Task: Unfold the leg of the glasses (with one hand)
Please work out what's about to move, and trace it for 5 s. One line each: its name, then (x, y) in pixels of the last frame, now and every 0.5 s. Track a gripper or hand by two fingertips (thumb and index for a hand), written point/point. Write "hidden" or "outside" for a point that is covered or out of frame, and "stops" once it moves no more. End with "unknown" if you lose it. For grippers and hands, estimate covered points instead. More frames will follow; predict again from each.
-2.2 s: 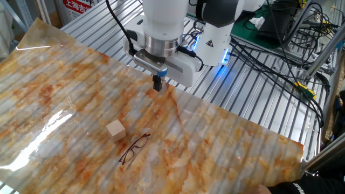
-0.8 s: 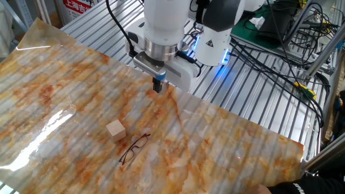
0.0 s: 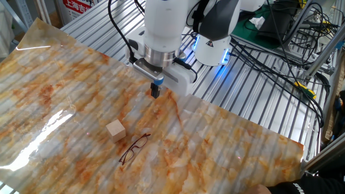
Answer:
small wooden cube: hidden hidden hidden hidden hidden hidden hidden hidden hidden (173, 174) (160, 165)
human hand: (245, 192)/(241, 193) (245, 192)/(241, 193) (245, 192)/(241, 193) (245, 192)/(241, 193) (245, 192)/(241, 193) (245, 192)/(241, 193) (245, 192)/(241, 193) (245, 192)/(241, 193) (244, 192)/(240, 193) (233, 191)/(228, 193) outside
gripper: (155, 96)/(155, 96) (154, 97)/(154, 97) (154, 97)/(154, 97) (154, 97)/(154, 97) (156, 101)/(156, 101) (156, 108)/(156, 108) (156, 117)/(156, 117) (153, 122)/(153, 122) (151, 127)/(151, 127) (150, 132)/(150, 132) (148, 136)/(148, 136)

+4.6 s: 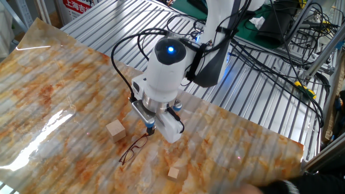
small wooden cube: (173, 174) (157, 163) (141, 152) (135, 147) stops
gripper: (150, 132)/(150, 132) (148, 136)/(148, 136) (147, 137)/(147, 137) (147, 137)/(147, 137) (147, 137)/(147, 137) (142, 131)/(152, 143) (134, 127)/(149, 145) stops

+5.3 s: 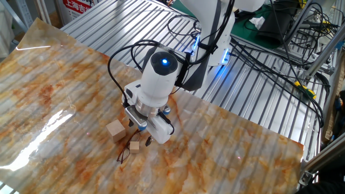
brown-framed glasses: (129, 146) (129, 146) (129, 147) (130, 147) (131, 144) (131, 141) (132, 138) (135, 135) (138, 135) (141, 137) (144, 138)
gripper: (132, 127)/(147, 144) (132, 127)/(147, 144) (132, 127)/(147, 144) (139, 135)/(139, 135) (140, 130)/(140, 130) (140, 122)/(140, 122) (140, 116)/(140, 116) (142, 112)/(142, 112) (149, 109)/(149, 109) (152, 107)/(152, 107) (153, 107)/(153, 107)

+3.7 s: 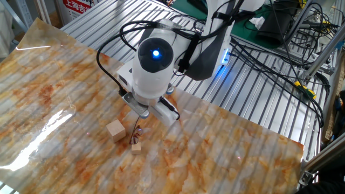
brown-framed glasses: (136, 134) (139, 135) (142, 137) (145, 139) (148, 141) (151, 142) stops
gripper: (144, 111)/(144, 111) (151, 108)/(151, 108) (152, 107)/(152, 107) (154, 108)/(154, 108) (156, 108)/(156, 108) (156, 108)/(156, 108) (156, 108)/(156, 108) (149, 103)/(164, 114) (146, 104)/(167, 118) (147, 109)/(168, 122) (147, 114)/(169, 125)

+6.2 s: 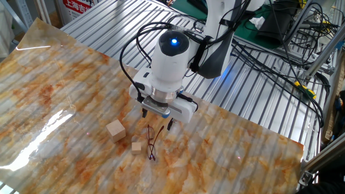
gripper: (146, 117)/(168, 128) (143, 122)/(165, 131) (142, 124)/(164, 132) (141, 128)/(164, 136) (142, 128)/(164, 136) (142, 128)/(164, 136) (142, 128)/(164, 136) (152, 135)/(152, 135) (150, 136)/(150, 136) stops

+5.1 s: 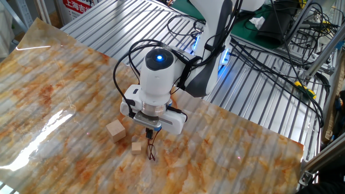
brown-framed glasses: (153, 143) (153, 143) (153, 143) (153, 143) (153, 143) (153, 143) (152, 143) (152, 143) (151, 142) (155, 137) (161, 131)
gripper: (149, 137)/(149, 137) (149, 137)/(149, 137) (149, 137)/(149, 137) (138, 133)/(160, 141) (138, 134)/(160, 142) (139, 134)/(160, 142) (139, 134)/(160, 142) (139, 134)/(160, 142) (150, 137)/(150, 137) (154, 132)/(154, 132) (160, 124)/(160, 124)

